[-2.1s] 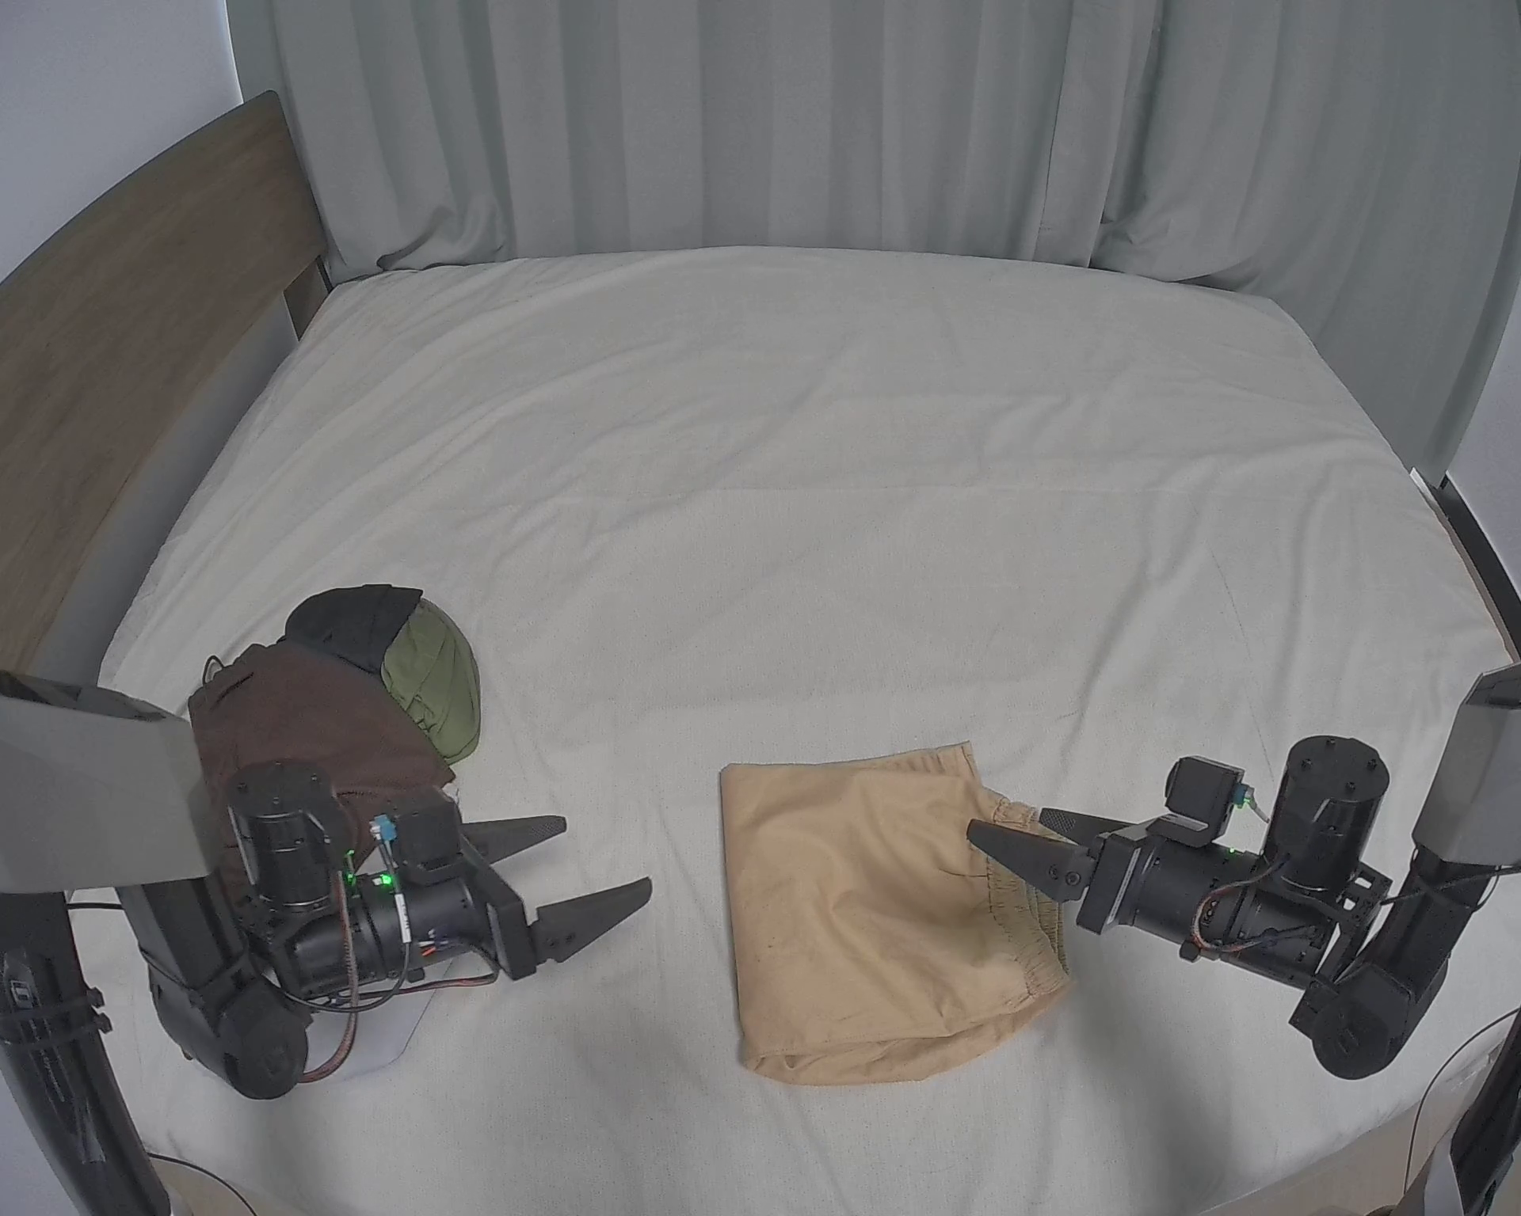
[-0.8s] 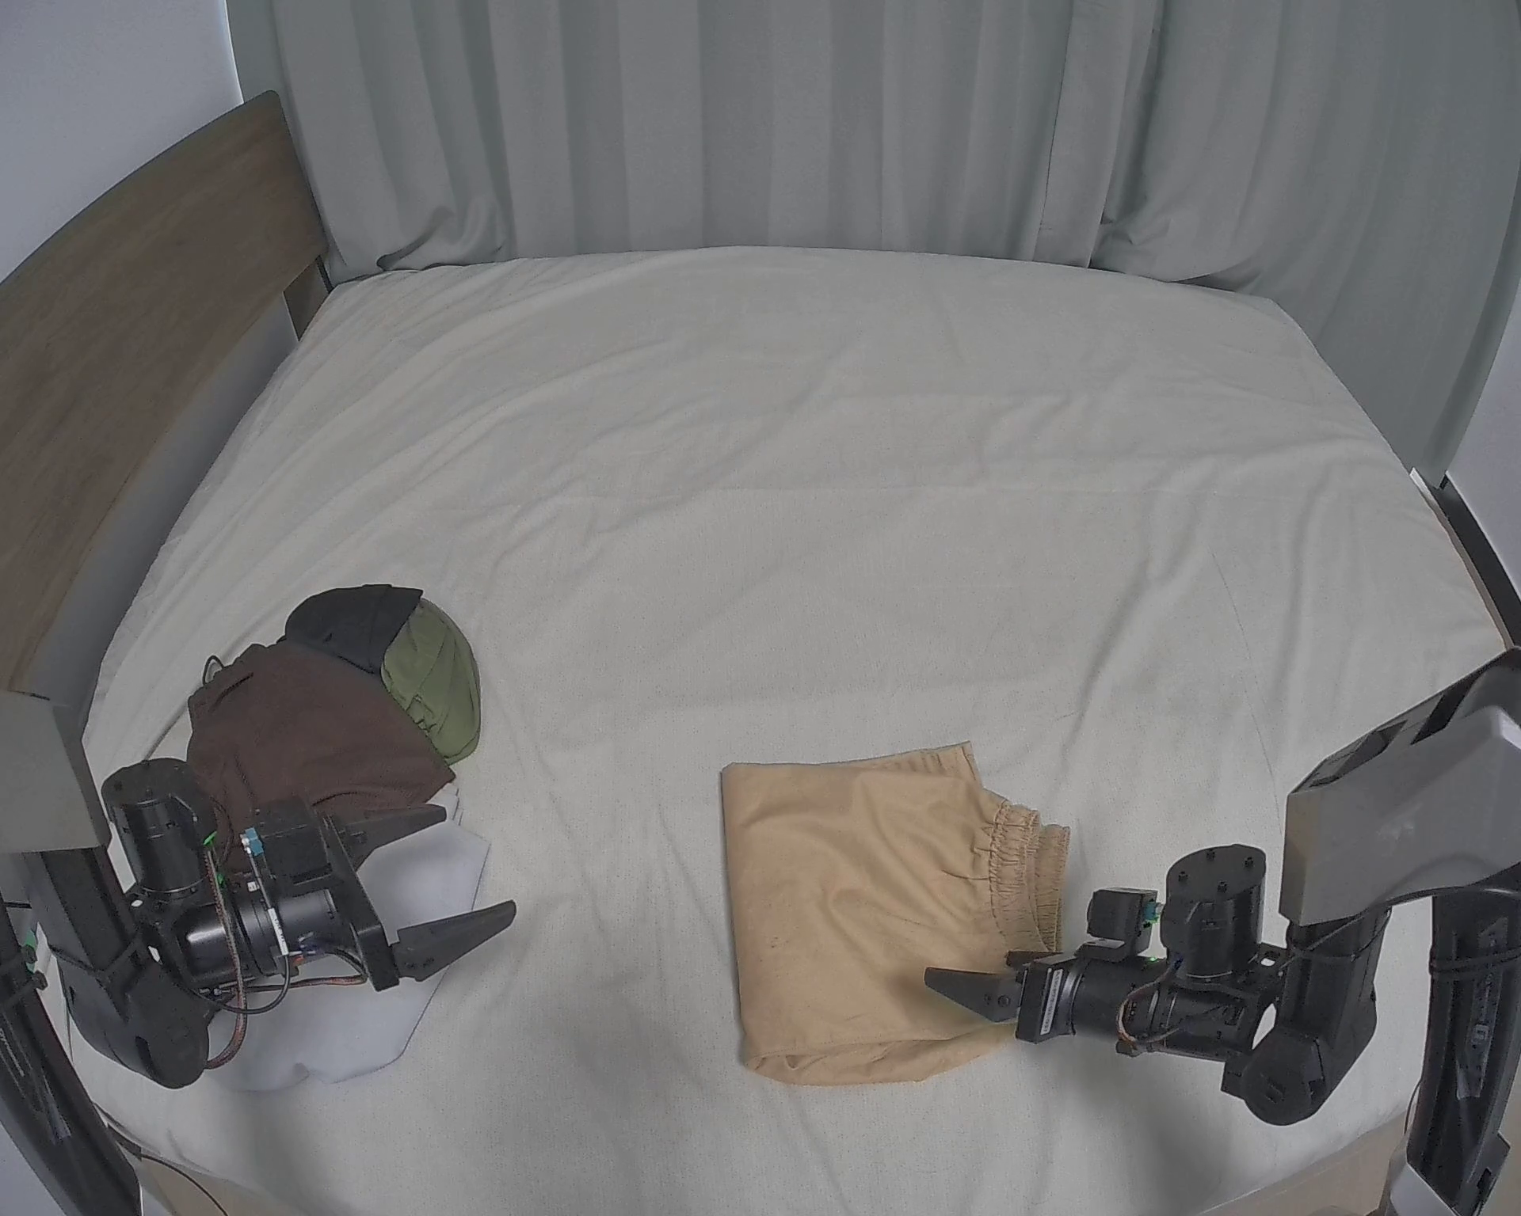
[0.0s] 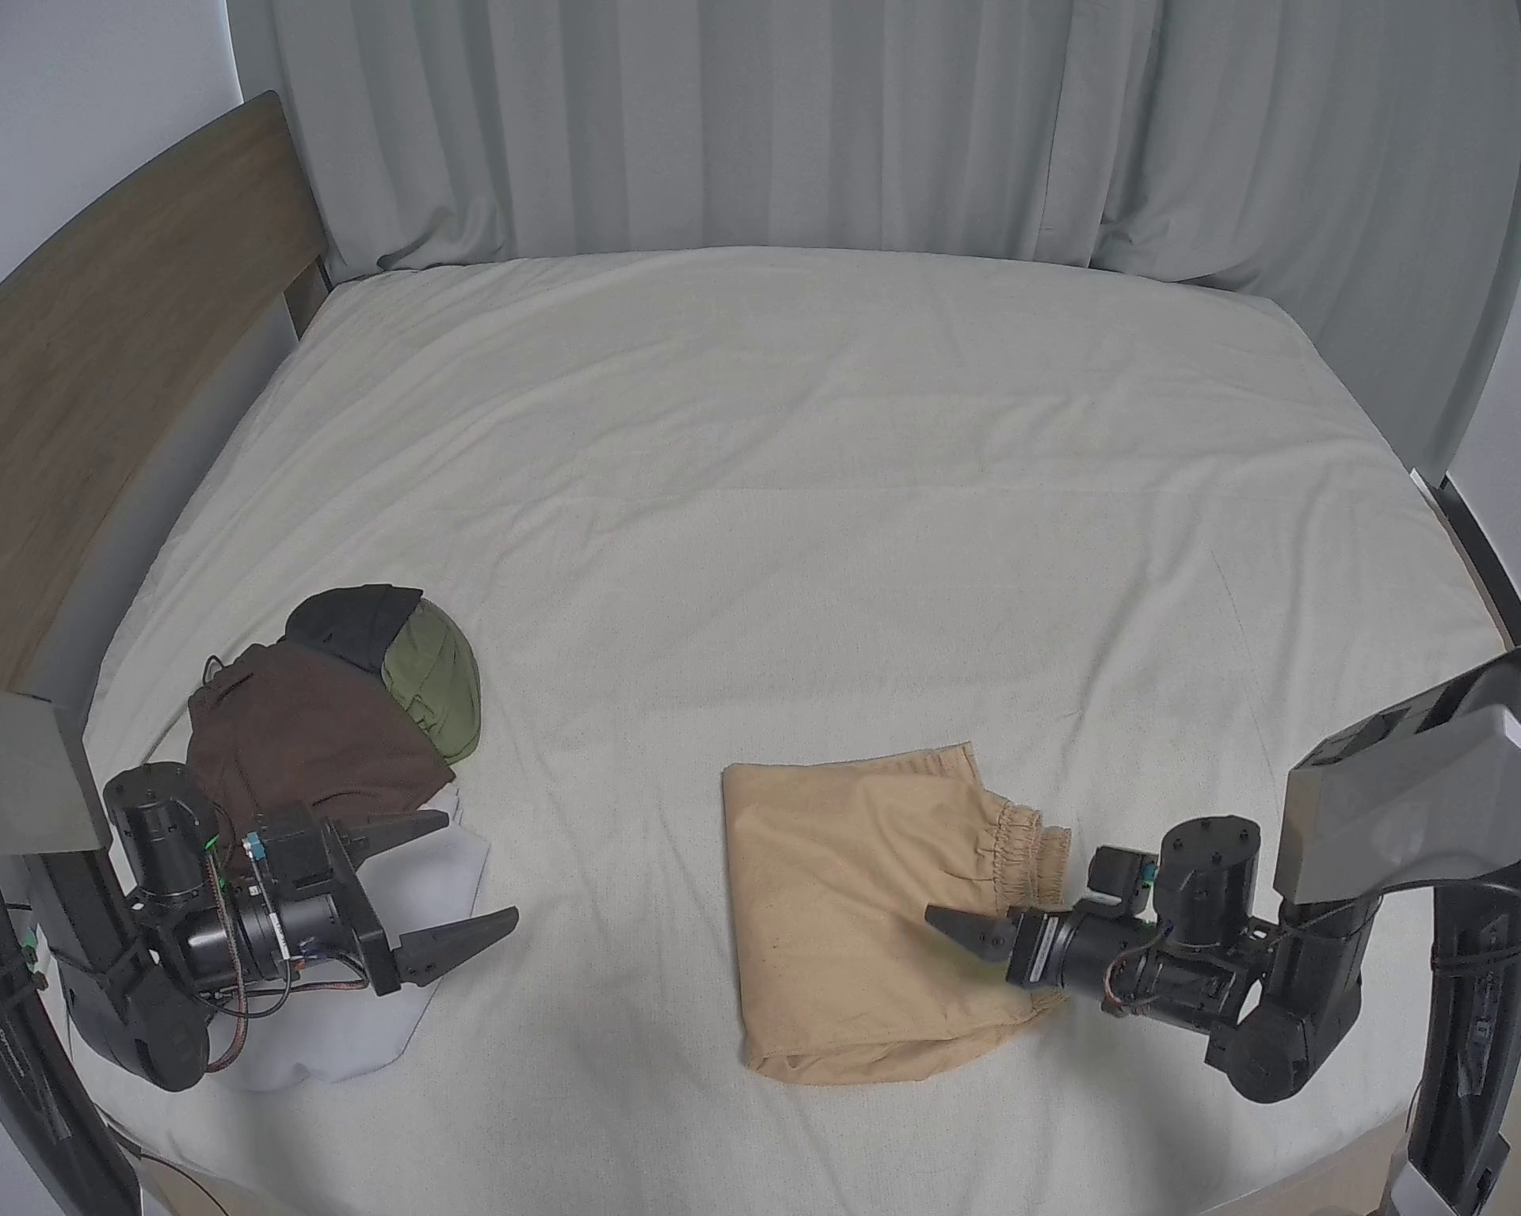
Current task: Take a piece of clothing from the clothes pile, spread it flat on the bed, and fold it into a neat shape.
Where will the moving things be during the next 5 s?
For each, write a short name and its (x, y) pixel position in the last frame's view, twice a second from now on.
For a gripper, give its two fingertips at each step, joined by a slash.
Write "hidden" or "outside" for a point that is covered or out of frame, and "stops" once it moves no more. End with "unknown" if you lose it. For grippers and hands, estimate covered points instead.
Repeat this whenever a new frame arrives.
robot's right gripper: (931, 907)/(1010, 907) (938, 840)/(1014, 858) (939, 850)/(1015, 867) (984, 937)/(1063, 921) (990, 980)/(1069, 965) (964, 976)/(1040, 977) (948, 971)/(1024, 975) (981, 974)/(994, 975) (970, 968)/(983, 968) (961, 933)/(974, 932) (952, 916)/(965, 915)

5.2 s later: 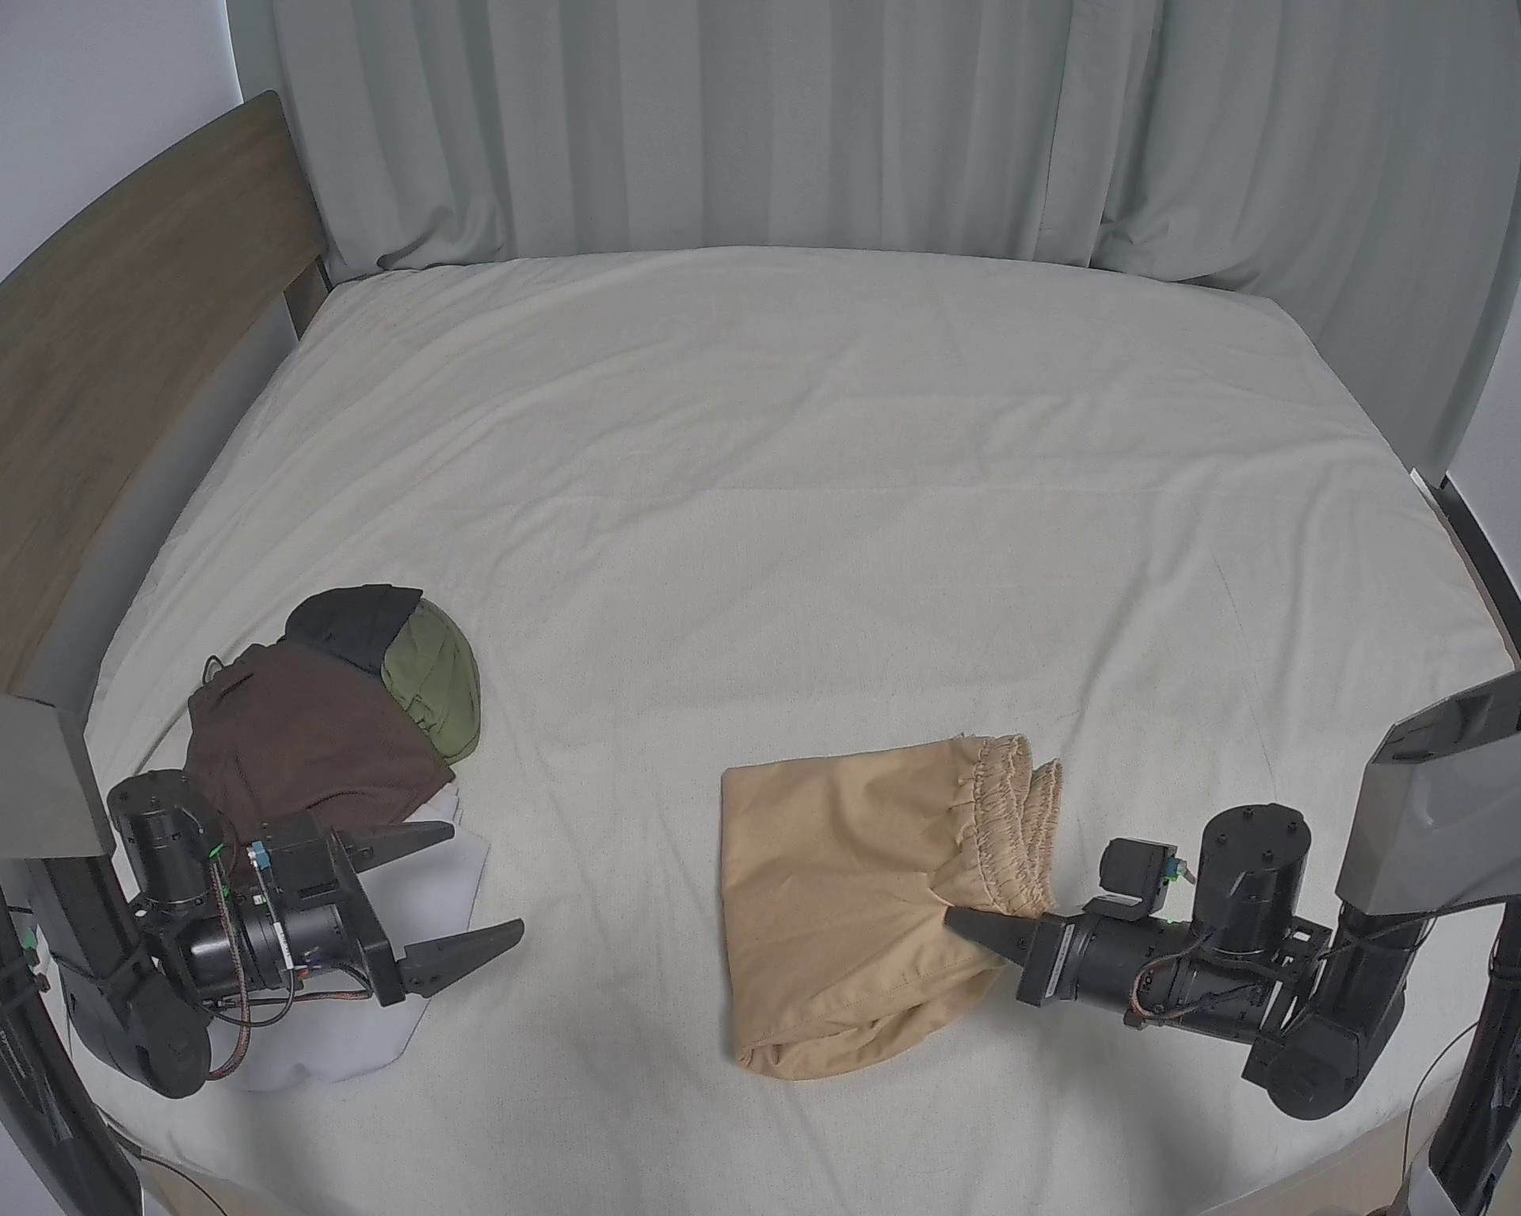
folded tan shorts: (879, 895) (884, 888) (883, 874) (866, 845) (845, 803) (827, 744) (808, 670) (788, 595) (785, 598) (789, 641) (796, 675)
robot's right gripper: (951, 909)/(964, 907) (950, 891)/(963, 889) (951, 870)/(963, 868) (926, 814)/(938, 812) (899, 774)/(909, 771) (889, 692)/(898, 691) (872, 591)/(880, 594) (844, 525)/(853, 529) (833, 481)/(841, 487) (853, 586)/(861, 591) (870, 669)/(879, 673)

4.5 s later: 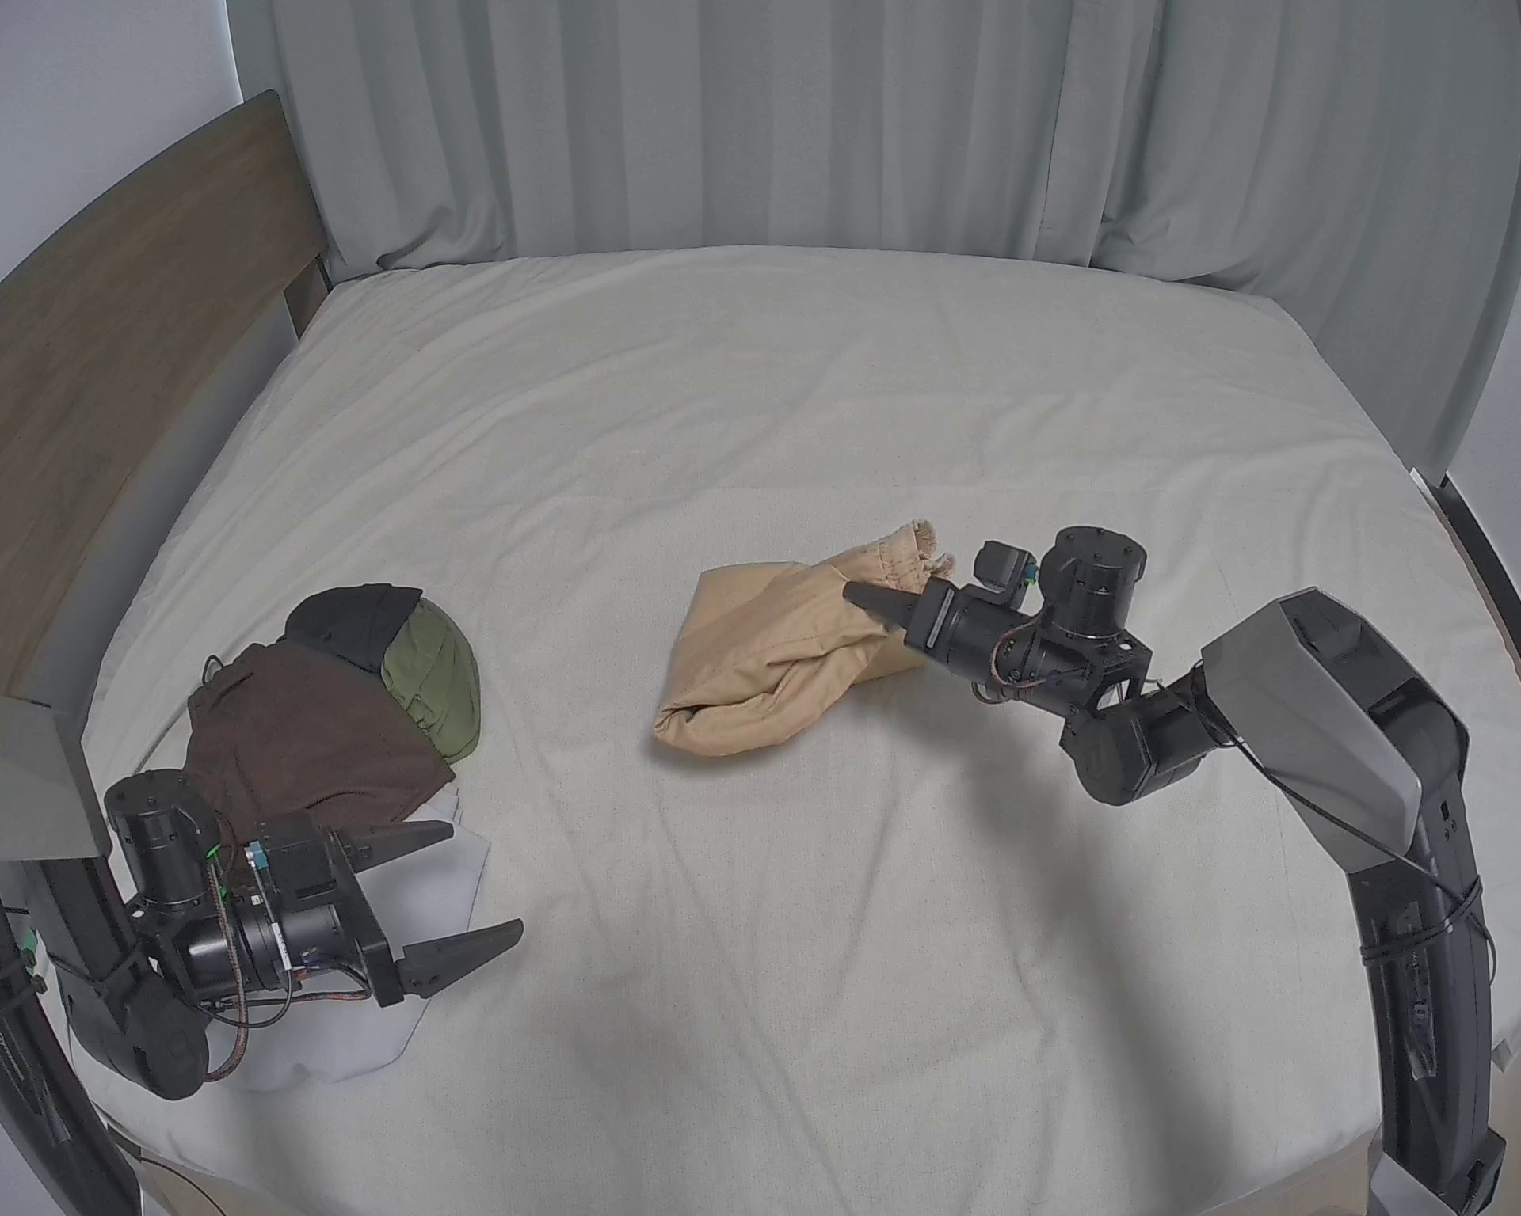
folded tan shorts: (789, 641) (796, 675) (799, 686) (804, 692) stops
robot's left gripper: (452, 834)/(518, 928) (451, 836)/(517, 931) (451, 834)/(516, 930) (451, 834)/(517, 930) (449, 831)/(516, 927) (449, 829)/(515, 926) (448, 827)/(514, 924) (451, 829)/(517, 927) (476, 829)/(540, 950) (467, 840)/(532, 1033) (282, 840)/(381, 1038)
robot's right gripper: (853, 586)/(861, 591) (870, 669)/(879, 673) (871, 708)/(879, 712) (858, 719)/(910, 741) (924, 685)/(974, 709) (894, 604)/(945, 629) (866, 675)/(923, 691) (865, 694)/(924, 707) (932, 605)/(1007, 590) (1162, 585)/(1236, 546) (1396, 643)/(1438, 563)

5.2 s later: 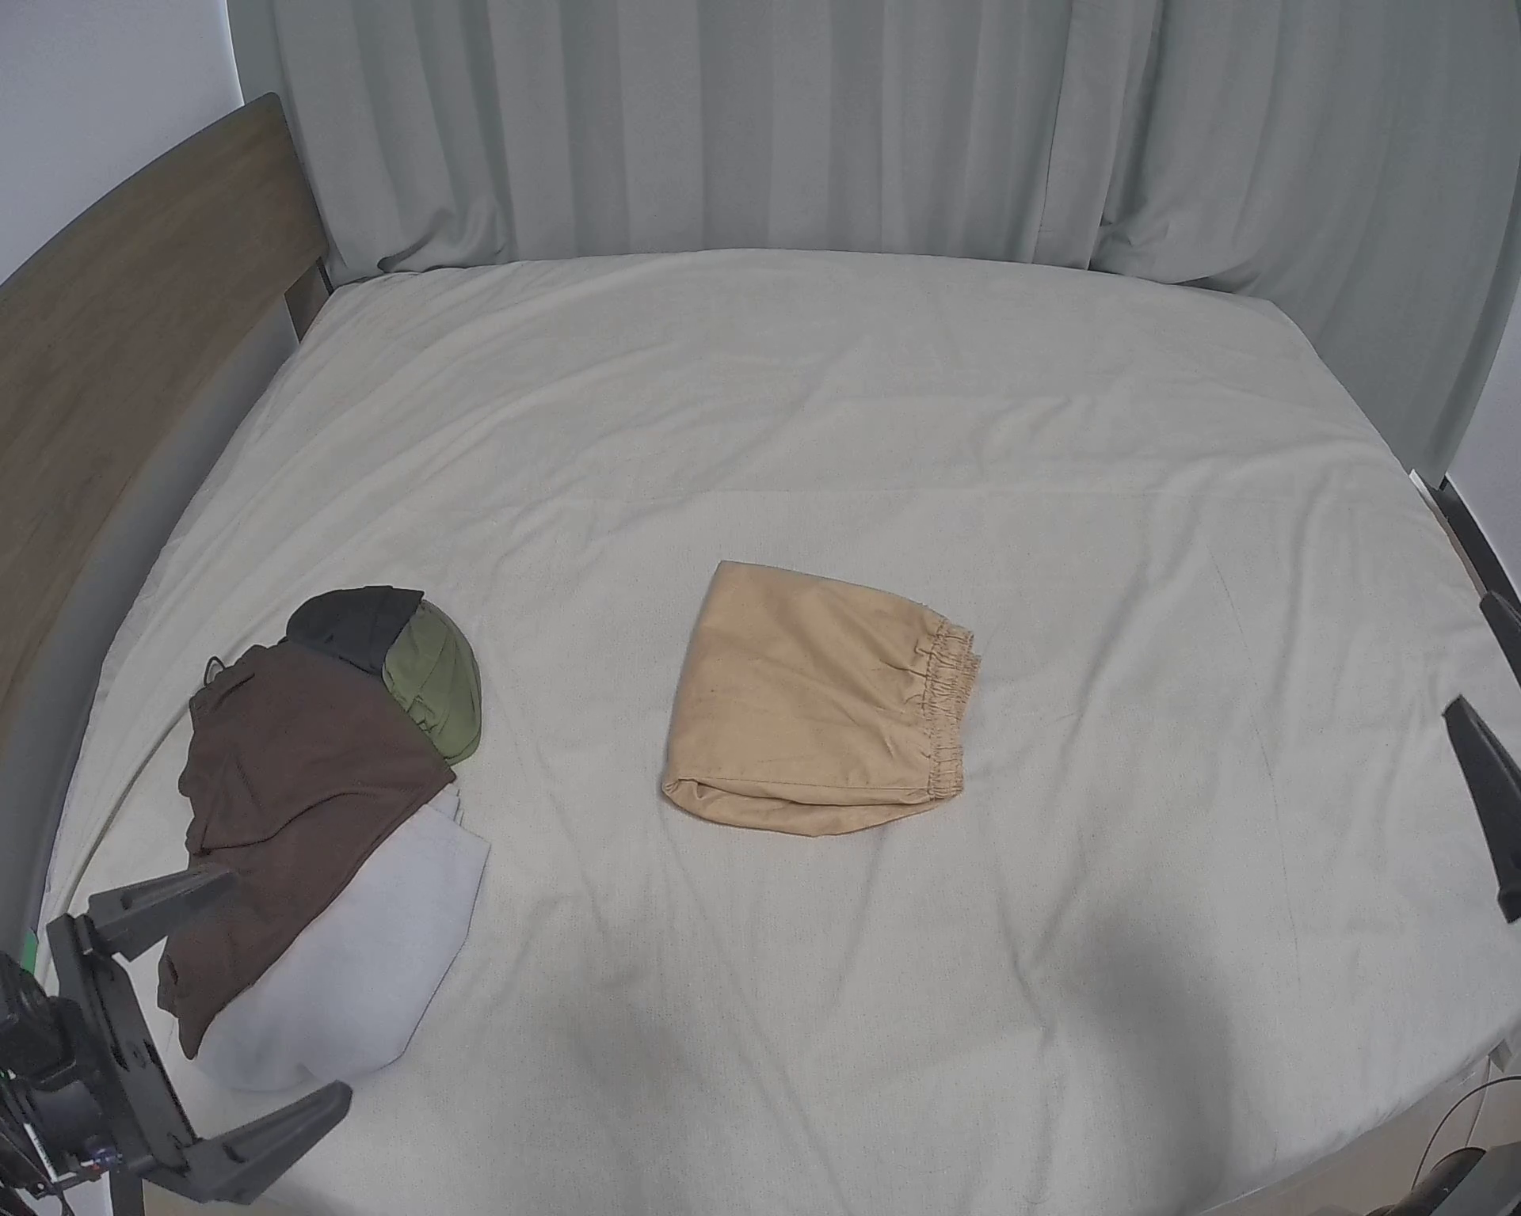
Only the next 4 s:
robot's left gripper: (231, 879)/(336, 1083) (169, 964)/(287, 1175) (157, 1031)/outside (151, 1044)/(279, 1208) (107, 1017)/(234, 1138) (51, 1002)/(162, 1067) (66, 1018)/(172, 1076) stops
robot's right gripper: (1464, 702)/(1494, 598) outside outside (1455, 996)/outside (1461, 981)/outside (1462, 988)/outside (1462, 987)/outside (1464, 985)/outside (1432, 1019)/(1516, 954)

